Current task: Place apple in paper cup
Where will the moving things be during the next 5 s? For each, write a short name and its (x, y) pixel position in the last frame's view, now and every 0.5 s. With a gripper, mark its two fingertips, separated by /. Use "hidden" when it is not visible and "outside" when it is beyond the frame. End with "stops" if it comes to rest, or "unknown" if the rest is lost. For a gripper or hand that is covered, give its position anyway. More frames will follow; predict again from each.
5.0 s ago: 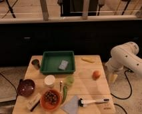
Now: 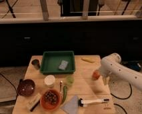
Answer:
robot's right gripper: (105, 85)/(96, 72) (105, 84)/(95, 72) (105, 83)/(95, 72) (104, 83)/(94, 72) (104, 82)/(94, 72) (104, 82)/(93, 72) (104, 82)/(93, 72) (104, 81)/(92, 73) stops

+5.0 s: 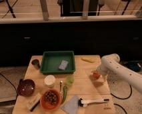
robot's right gripper: (104, 81)/(92, 73) (104, 81)/(92, 74) (104, 81)/(92, 74) (104, 81)/(92, 74) (105, 81)/(92, 74) (105, 81)/(92, 75) (105, 81)/(92, 75) (105, 81)/(92, 75) stops

